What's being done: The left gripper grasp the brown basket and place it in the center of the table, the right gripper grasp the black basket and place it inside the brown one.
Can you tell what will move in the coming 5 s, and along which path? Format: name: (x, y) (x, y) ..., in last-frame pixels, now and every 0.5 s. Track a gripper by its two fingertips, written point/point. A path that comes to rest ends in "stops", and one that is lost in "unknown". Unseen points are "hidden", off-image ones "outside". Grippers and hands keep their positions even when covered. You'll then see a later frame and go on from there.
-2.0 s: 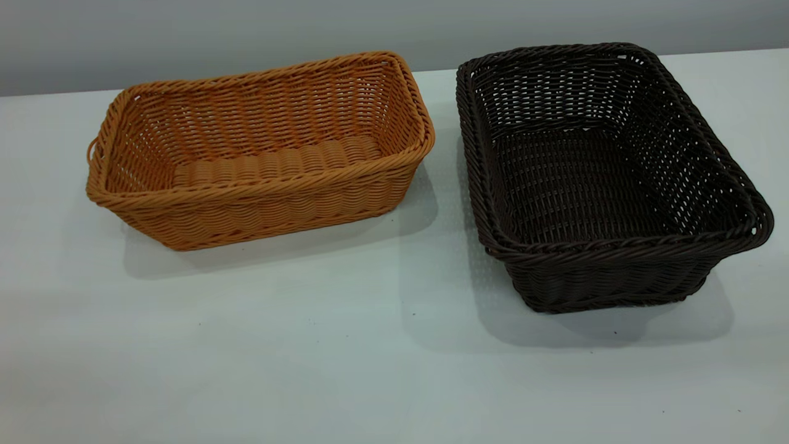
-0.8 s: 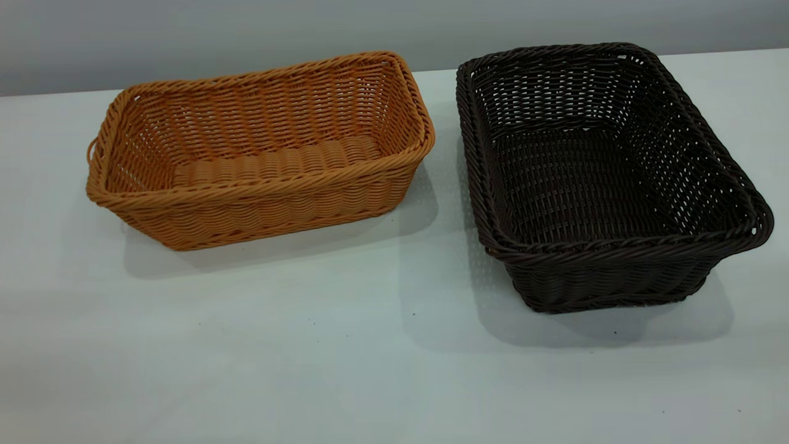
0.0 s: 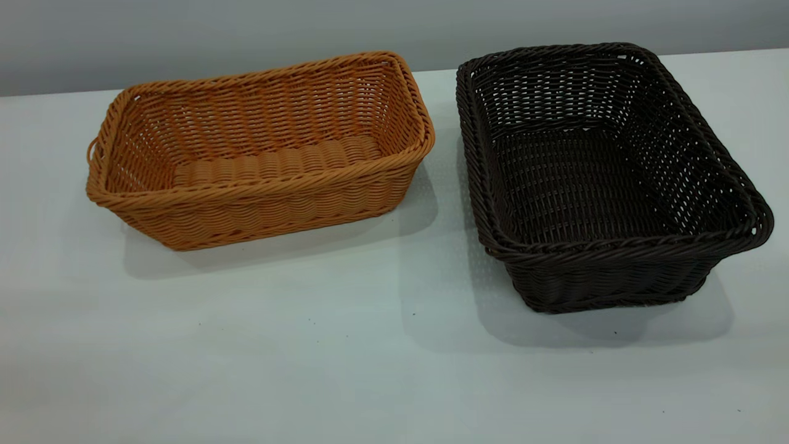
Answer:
robot's left gripper: outside outside outside outside (2, 53)/(18, 97) (108, 160)/(126, 208) (138, 151)/(158, 199) (170, 139)/(186, 188) (204, 157)/(216, 203) (213, 157)/(225, 202) (213, 157)/(225, 202)
robot's right gripper: outside outside outside outside outside outside outside outside outside (713, 166)/(746, 248) (606, 194)/(638, 267)

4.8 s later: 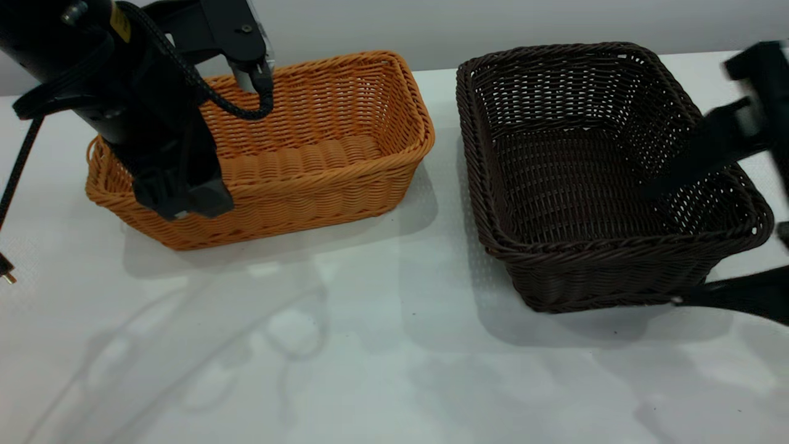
brown wicker basket: (261, 152) (261, 152) (261, 152) (261, 152) (261, 152) (261, 152) (261, 152) (253, 151) (242, 152) (265, 176) (366, 212)
black wicker basket: (607, 176) (606, 176) (602, 176) (597, 176) (592, 177) (587, 178) (581, 180) (588, 174) (604, 161) (679, 99) (703, 80)
robot's left gripper: (210, 159)/(222, 204) (211, 161)/(224, 206) (212, 164)/(227, 207) (212, 165)/(227, 207) (214, 165)/(230, 207) (218, 161)/(232, 204) (242, 188)/(248, 229) (276, 184)/(280, 214) (276, 213)/(276, 221) (292, 258)/(292, 267) (390, 319)/(389, 329)
robot's right gripper: (646, 209)/(680, 286) (580, 219)/(612, 286) (558, 245)/(591, 304) (585, 290)/(601, 318) (591, 289)/(608, 315) (577, 291)/(594, 318) (576, 291)/(592, 317) (570, 290)/(587, 317) (607, 262)/(622, 288) (670, 187)/(683, 213) (701, 162)/(714, 188)

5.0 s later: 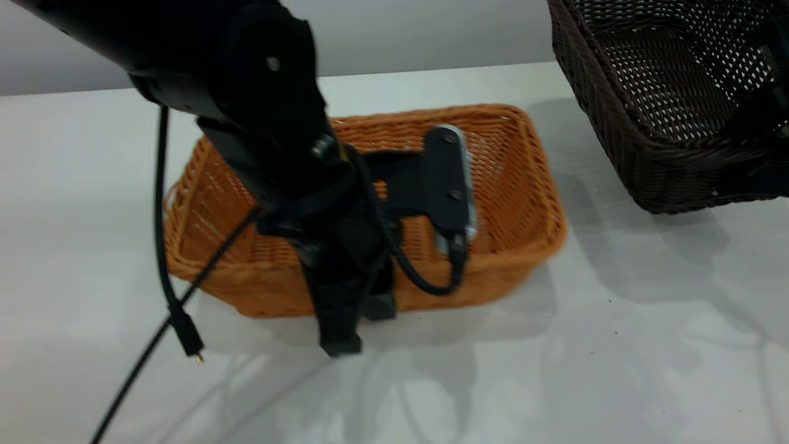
brown wicker basket: (365, 211) (382, 219) (399, 227) stops
black wicker basket: (703, 80) (709, 76) (715, 72) (706, 59) (679, 32) (649, 7) (539, 27) (442, 77) (390, 125) (388, 160) (392, 169)
robot's left gripper: (383, 313)/(382, 323) (421, 346)/(421, 357) (426, 343)/(426, 354) (421, 320)/(422, 383) (440, 222)/(449, 293) outside outside stops
robot's right gripper: (699, 164)/(712, 191) (719, 152)/(733, 179) (719, 153)/(733, 179) (720, 153)/(734, 180) (708, 114)/(721, 141) (678, 40)/(694, 66) (658, 55)/(682, 73) (588, 111)/(612, 119) (565, 165)/(588, 171) (553, 195)/(576, 201) (547, 195)/(569, 201)

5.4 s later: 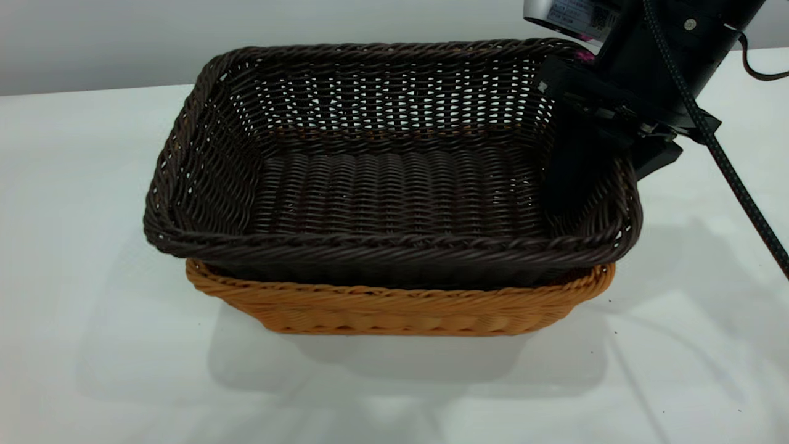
black wicker basket: (393, 175) (400, 189) stops
robot's right gripper: (551, 201)/(572, 206) (541, 200)/(578, 208) (548, 164)/(591, 170) (578, 50)/(624, 53) outside outside stops

